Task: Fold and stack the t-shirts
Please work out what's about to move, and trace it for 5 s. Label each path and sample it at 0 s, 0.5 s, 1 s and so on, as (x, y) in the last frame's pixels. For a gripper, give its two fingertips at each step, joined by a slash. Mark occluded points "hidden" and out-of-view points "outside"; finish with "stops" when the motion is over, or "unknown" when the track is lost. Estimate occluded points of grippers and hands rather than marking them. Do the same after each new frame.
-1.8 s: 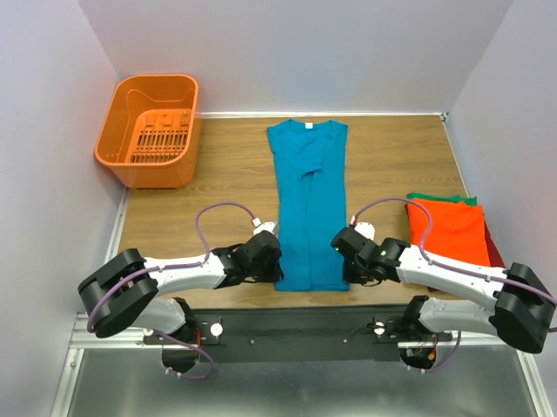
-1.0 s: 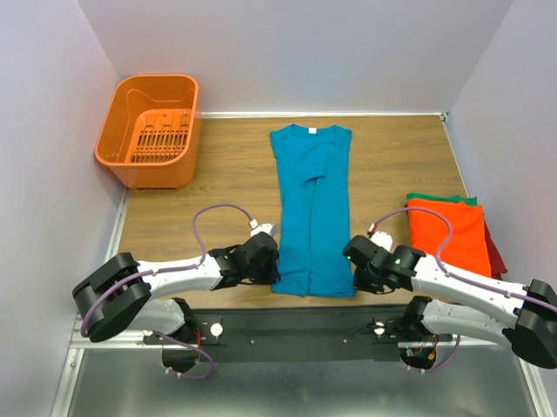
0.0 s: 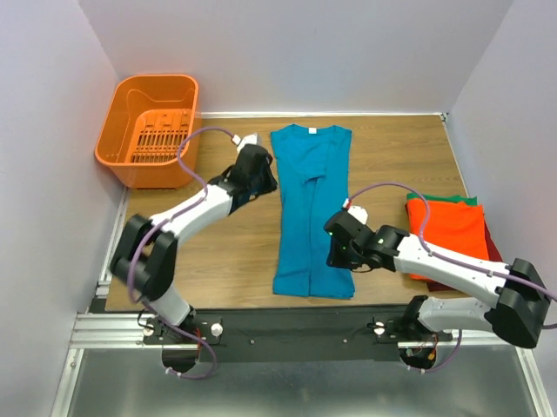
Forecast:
teal t-shirt: (313, 211) (313, 211) (314, 211) (314, 208) (313, 208) (308, 207) (301, 205) stops
robot's left gripper: (272, 184)/(276, 183) (266, 160)/(271, 159) (276, 158)/(279, 158) (280, 153)/(280, 153) (280, 153)/(280, 153) (273, 150)/(273, 150) (257, 137)/(264, 137) (273, 163)/(274, 163) (285, 230)/(285, 230) (295, 256)/(295, 256) (304, 271)/(304, 271)
robot's right gripper: (328, 261)/(335, 262) (300, 250)/(307, 249) (269, 271)/(277, 269) (271, 284)/(278, 281) (274, 284)/(274, 284) (268, 283)/(268, 283) (265, 278)/(280, 273) (333, 236)/(346, 241) (333, 216)/(344, 221) (325, 218)/(336, 220) (331, 219)/(336, 220)

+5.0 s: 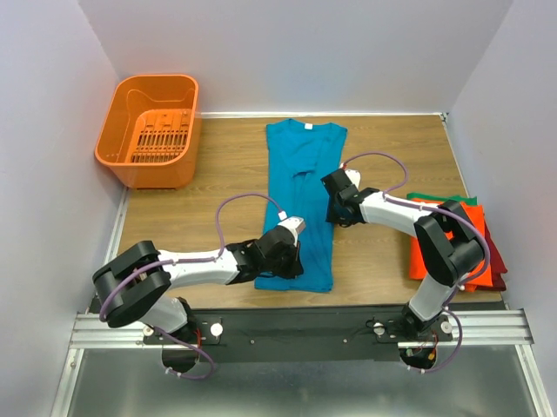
robot's left gripper: (303, 271)/(303, 271) (303, 278)/(303, 278) (301, 281)/(301, 281) (301, 283)/(301, 283) (304, 282)/(304, 282) (276, 261)/(282, 261) (259, 280)/(265, 279) (261, 283)/(268, 282) (264, 281)/(269, 281) (270, 283)/(270, 283) (280, 302)/(280, 302)
robot's right gripper: (330, 219)/(337, 220) (336, 219)/(336, 219) (338, 218)/(338, 218) (341, 216)/(341, 216) (338, 218)/(349, 220) (335, 260)/(345, 264) (335, 277)/(343, 282) (336, 278)/(342, 282) (336, 279)/(339, 281) (338, 281)/(338, 281) (342, 290)/(342, 290)

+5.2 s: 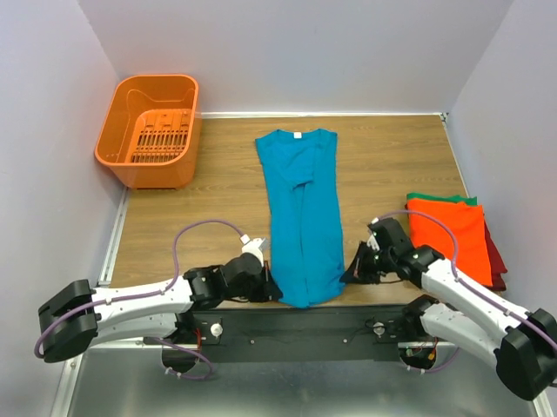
teal t-shirt: (303, 215) (301, 196) (301, 185) (301, 183) (301, 180) stops
robot's left gripper: (282, 294)/(282, 294) (284, 239)/(284, 239) (277, 197)/(277, 197) (273, 187)/(273, 187) (271, 184)/(271, 184) (265, 177)/(273, 175) (281, 180)/(281, 180) (294, 189)/(294, 189) (296, 179)/(296, 179) (283, 178)/(283, 178) (276, 179)/(276, 179)
robot's right gripper: (341, 278)/(341, 278) (327, 225)/(327, 225) (330, 193)/(330, 193) (334, 187)/(334, 187) (332, 180)/(332, 180) (326, 170)/(338, 178) (324, 184)/(327, 185) (312, 189)/(314, 189) (307, 173)/(310, 173) (315, 166)/(318, 167) (334, 180)/(337, 182)

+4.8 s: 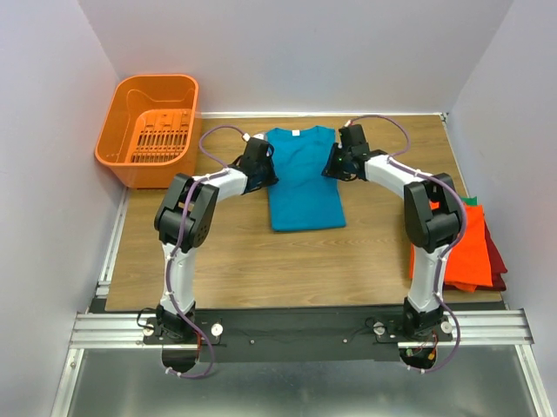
teal t-shirt: (302, 178) (300, 178) (299, 178) (299, 179) (299, 180) (299, 180) (299, 182) (299, 193) (299, 210) (299, 212) (298, 204)
robot's left gripper: (276, 179)/(276, 179) (274, 178)/(274, 178) (269, 170)/(270, 170) (277, 224)/(277, 224) (271, 224)/(273, 223) (266, 232)/(273, 231) (275, 227)/(276, 227) (272, 243)/(272, 243) (273, 263)/(273, 263) (273, 225)/(273, 225) (267, 191)/(267, 191)
robot's right gripper: (323, 174)/(327, 175) (336, 182)/(340, 183) (339, 181)/(344, 183) (326, 218)/(331, 220) (335, 227)/(342, 230) (335, 228)/(345, 232) (334, 223)/(339, 226) (340, 239)/(340, 239) (349, 258)/(349, 258) (348, 221)/(348, 221) (335, 184)/(335, 184)

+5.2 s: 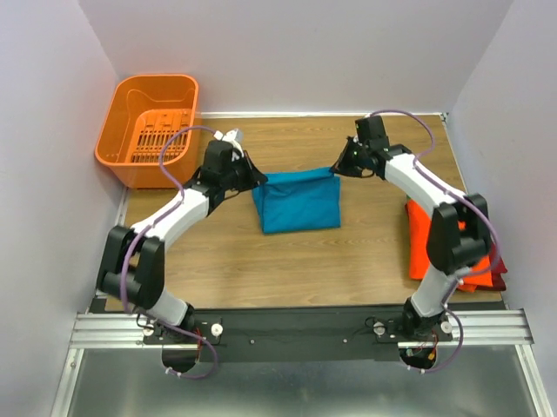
teal t-shirt: (298, 201) (296, 191) (295, 185) (297, 185) (298, 184) (312, 185) (335, 181) (381, 178) (416, 178) (436, 178) (448, 189)
robot's left gripper: (266, 177)/(266, 177) (253, 162)/(261, 159) (278, 156)/(278, 156) (307, 194)/(307, 194) (305, 191)/(305, 191) (286, 161)/(286, 161) (276, 165)/(276, 165) stops
robot's right gripper: (332, 170)/(332, 170) (323, 152)/(339, 161) (325, 173)/(343, 179) (313, 176)/(330, 180) (323, 183)/(323, 183) (341, 188)/(341, 188) (365, 182)/(365, 182) (410, 170)/(410, 170) (444, 166)/(444, 166) (459, 150)/(459, 150) (477, 172)/(477, 172)

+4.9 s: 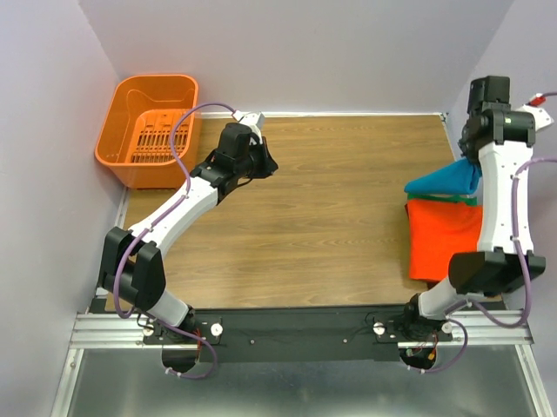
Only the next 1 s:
teal t-shirt: (447, 178) (449, 224) (449, 240)
robot's left gripper: (278, 166)/(278, 166) (284, 175)/(284, 175) (280, 173)/(280, 173)
robot's right gripper: (476, 159)/(476, 159) (466, 195)/(487, 224) (418, 189)/(440, 212)

